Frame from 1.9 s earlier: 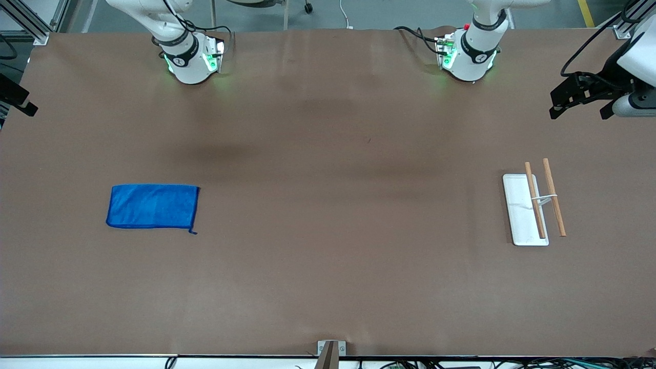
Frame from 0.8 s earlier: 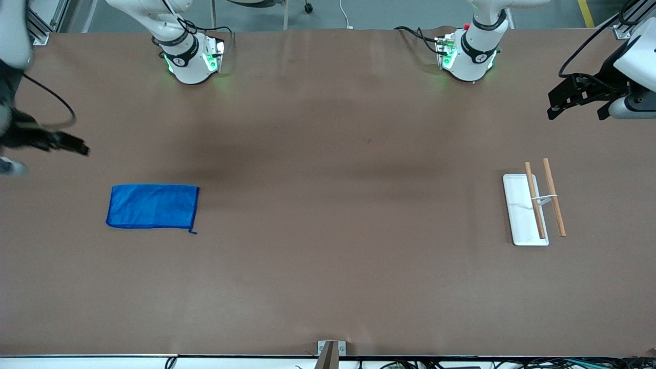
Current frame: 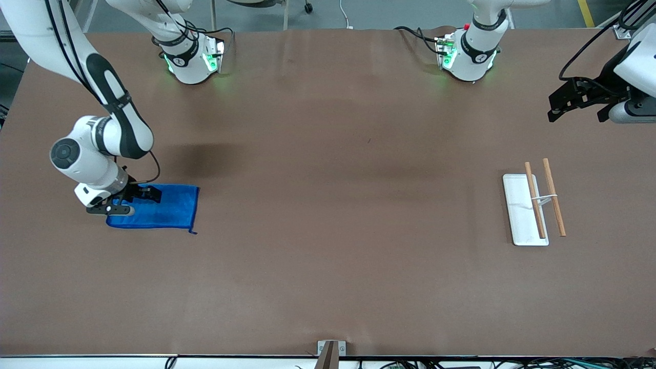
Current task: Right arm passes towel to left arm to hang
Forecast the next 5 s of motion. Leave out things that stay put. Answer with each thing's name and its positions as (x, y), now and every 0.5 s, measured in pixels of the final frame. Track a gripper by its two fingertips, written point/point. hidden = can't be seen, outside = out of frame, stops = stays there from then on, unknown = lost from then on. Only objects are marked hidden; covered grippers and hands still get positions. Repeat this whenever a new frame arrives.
blue towel: (153, 206) (153, 206) (153, 207) (155, 208) (161, 208) (170, 209) (206, 204) (276, 185) (331, 159) (357, 145) (380, 132)
robot's left gripper: (551, 119)/(596, 119) (555, 119)/(600, 119) (558, 120)/(602, 119) (558, 120)/(602, 119) (558, 120)/(603, 119) (560, 120)/(605, 119) (554, 123)/(599, 123) (533, 121)/(574, 126) (483, 113)/(512, 125) (441, 104)/(456, 119) (410, 103)/(418, 116)
robot's right gripper: (131, 201)/(157, 201) (133, 204)/(159, 205) (136, 208)/(160, 207) (145, 210)/(151, 210) (144, 207)/(145, 207) (143, 205)/(144, 205) (200, 206)/(201, 206) (272, 184)/(273, 184) (325, 156)/(325, 155) (357, 135)/(357, 134) (378, 128)/(377, 128)

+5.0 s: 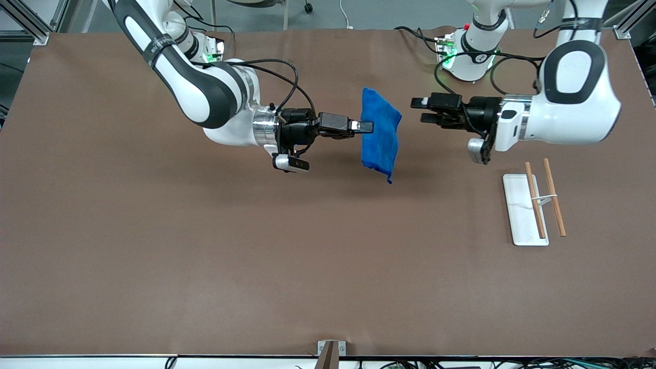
robot's left gripper: (412, 103)/(421, 117) (401, 103)/(404, 115) (401, 110)/(400, 120) (401, 115)/(400, 124) (399, 122)/(398, 127) (404, 127)/(404, 127) (394, 131)/(395, 137) (399, 132)/(394, 141) (393, 131)/(389, 139) (392, 137)/(392, 138) (397, 138)/(397, 138)

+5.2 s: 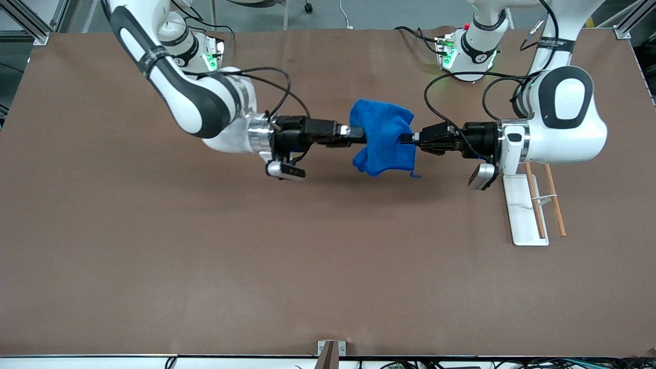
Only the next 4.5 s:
blue towel: (383, 137) (446, 155) (509, 173) (540, 182) (559, 187) (546, 191) (535, 193) stops
robot's left gripper: (401, 139)/(401, 139) (455, 155)/(456, 156) (532, 170)/(533, 170) (575, 181)/(576, 181) (602, 178)/(603, 178) (597, 180)/(605, 180) (593, 186)/(626, 185) (573, 178)/(613, 177) (586, 134)/(632, 132) (577, 121)/(623, 119)
robot's right gripper: (373, 137)/(369, 132) (310, 186)/(311, 174) (237, 217)/(248, 204) (148, 213)/(163, 200) (69, 201)/(97, 194) (30, 171)/(66, 174) outside/(35, 129) (0, 125)/(38, 134) outside/(36, 133) outside/(30, 130)

